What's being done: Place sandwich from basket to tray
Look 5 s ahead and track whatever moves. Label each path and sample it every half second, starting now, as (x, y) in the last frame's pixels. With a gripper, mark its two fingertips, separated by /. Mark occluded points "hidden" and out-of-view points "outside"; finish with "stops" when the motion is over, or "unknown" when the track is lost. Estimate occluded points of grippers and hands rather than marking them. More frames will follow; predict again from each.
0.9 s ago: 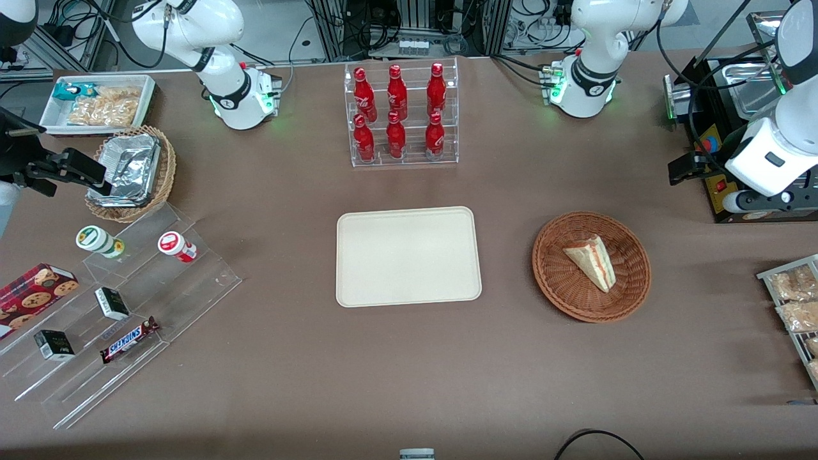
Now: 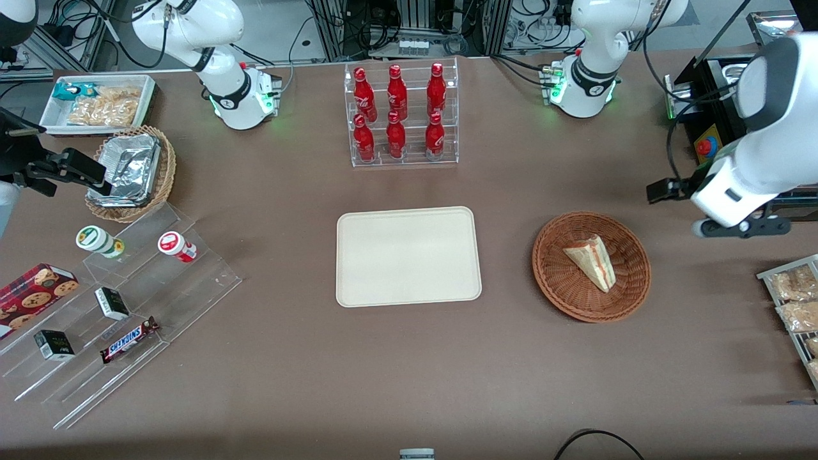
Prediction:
wrapped triangular sandwich: (592, 262) (592, 262) (592, 262) (592, 262) (592, 262) (592, 262) (582, 263) (572, 263) (532, 265) (476, 266) (432, 263)
gripper: (652, 198)/(700, 196) (621, 227)/(662, 225) (601, 243)/(635, 228) (595, 255)/(619, 230) (588, 261)/(608, 236) (584, 261)/(602, 239) (595, 253)/(600, 247) (577, 251)/(582, 248) (529, 249)/(535, 247) (479, 250)/(485, 250) (432, 249)/(437, 248)

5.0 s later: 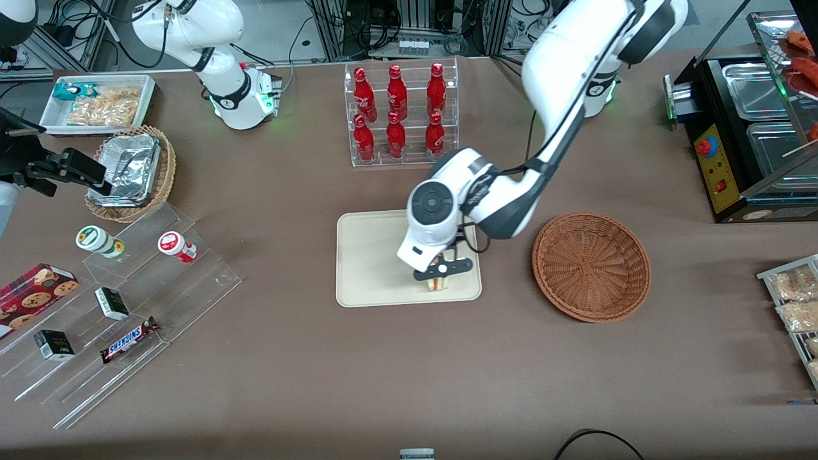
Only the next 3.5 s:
wrapped triangular sandwich: (433, 263) (412, 259) stops
gripper: (434, 249)/(439, 248) (410, 246)/(415, 245) (402, 244)/(413, 242) (389, 252)/(423, 245) (427, 254)/(466, 246) (505, 250)/(547, 248) (604, 217)/(649, 218) (643, 197)/(692, 196)

